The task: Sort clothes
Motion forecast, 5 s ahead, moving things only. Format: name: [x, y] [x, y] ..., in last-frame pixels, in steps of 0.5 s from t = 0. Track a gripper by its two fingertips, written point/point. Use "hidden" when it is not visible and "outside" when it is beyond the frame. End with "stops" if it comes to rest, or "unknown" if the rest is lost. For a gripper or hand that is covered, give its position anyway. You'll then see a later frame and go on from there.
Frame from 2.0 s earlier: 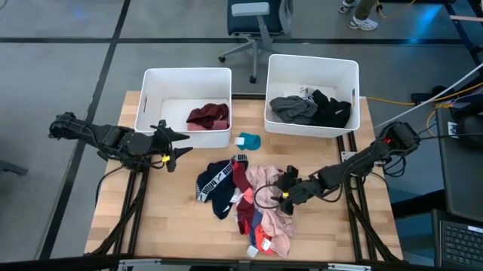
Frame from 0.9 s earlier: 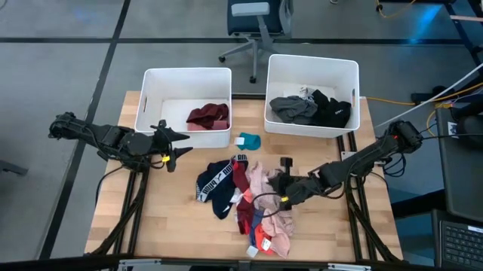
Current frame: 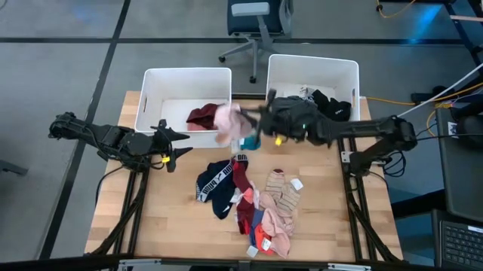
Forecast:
light pink garment: [229, 123] [214, 97] [210, 104] [212, 112] stops
dusty pink garment: [276, 232] [276, 232] [276, 232] [276, 232] [276, 232] [276, 232] [276, 232] [276, 232] [276, 231] [269, 213] [245, 171]
robot's right gripper: [236, 109]/[236, 108] [219, 82]/[219, 81] [209, 90]/[211, 87] [213, 107]/[217, 93] [252, 152]/[252, 139] [271, 199]/[269, 187] [269, 216]/[267, 204] [268, 218]/[266, 206] [269, 212]/[269, 211] [259, 196]/[259, 195] [233, 152]/[233, 151]

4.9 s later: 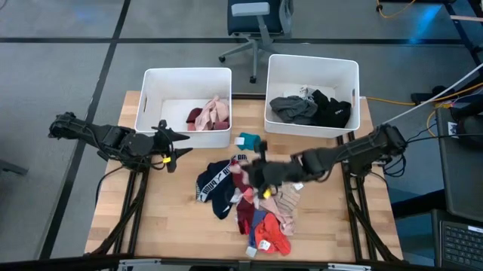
dusty pink garment: [253, 187] [224, 125] [218, 99] [214, 106] [215, 110] stops
dusty pink garment: [277, 212] [277, 212] [277, 212] [277, 212] [277, 212] [277, 212] [277, 212] [277, 212] [277, 212] [276, 212] [261, 198]
robot's right gripper: [241, 167]/[241, 166] [221, 106]/[221, 105] [219, 78]/[219, 78] [213, 89]/[213, 88] [216, 110]/[219, 98] [260, 171]/[259, 158] [275, 205]/[274, 192] [273, 206]/[273, 195] [269, 209]/[269, 200] [270, 204]/[270, 203] [257, 187]/[257, 187]

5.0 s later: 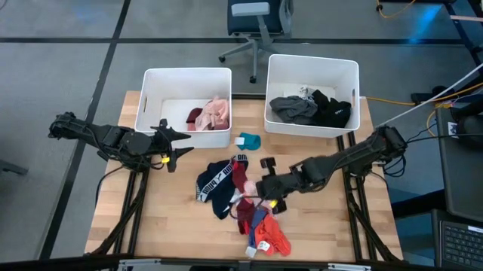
dusty pink garment: [261, 198] [236, 151] [218, 114] [216, 100] [214, 111] [208, 118] stops
beige striped socks: hidden hidden [276, 191] [276, 191] [276, 191] [276, 191] [276, 191] [276, 191] [269, 189] [262, 186] [251, 175]
robot's right gripper: [257, 187]/[257, 187] [229, 141]/[229, 140] [223, 97]/[223, 95] [217, 86]/[217, 85] [217, 100]/[219, 94] [234, 127]/[236, 111] [271, 188]/[269, 173] [274, 199]/[274, 186] [272, 199]/[272, 190] [272, 192]/[272, 191] [253, 172]/[253, 172]

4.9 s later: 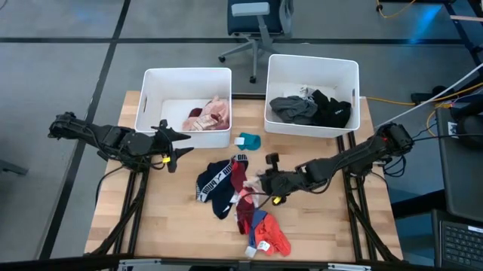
beige striped socks: [257, 184] [227, 142] [219, 106] [211, 104] [204, 102] [207, 109] [210, 116] [209, 120] stops
robot's left gripper: [191, 137]/[194, 147] [191, 137]/[194, 147] [192, 136]/[194, 147] [192, 136]/[194, 147] [192, 136]/[194, 147] [192, 137]/[194, 147] [192, 137]/[194, 147] [194, 140]/[196, 150] [209, 155]/[211, 166] [224, 170]/[226, 181] [241, 182]/[241, 193]
robot's right gripper: [258, 178]/[258, 177] [231, 136]/[231, 134] [223, 99]/[223, 98] [206, 92]/[206, 90] [206, 94]/[207, 93] [210, 104]/[214, 92] [218, 112]/[222, 99] [245, 149]/[245, 135] [268, 191]/[266, 178] [272, 195]/[271, 182] [274, 187]/[275, 175]

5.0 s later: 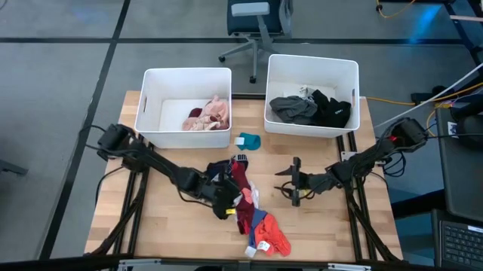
maroon sock with pink toe: [241, 181] [241, 181] [241, 181] [227, 136] [213, 99] [202, 93] [199, 100] [195, 103] stops
robot's left gripper: [241, 182]/[241, 193] [245, 188]/[244, 197] [244, 192]/[244, 193] [239, 155]/[239, 155] [208, 92]/[208, 92] [201, 89]/[201, 89] [199, 88]/[203, 91] [221, 112]/[224, 122] [236, 175]/[234, 185] [244, 203]/[240, 212] [245, 215]/[240, 223]

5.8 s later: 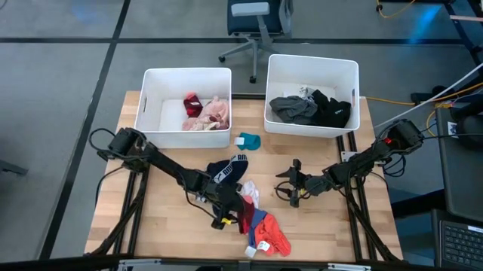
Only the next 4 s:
maroon sock with pink toe: [245, 215] [246, 202] [247, 190] [227, 123] [211, 100] [197, 102] [183, 109] stops
robot's left gripper: [245, 212]/[241, 220] [244, 215]/[244, 216] [245, 183]/[245, 183] [222, 114]/[223, 114] [205, 92]/[205, 92] [202, 92]/[205, 94] [221, 105]/[226, 113] [224, 155]/[226, 165] [219, 172]/[222, 181]

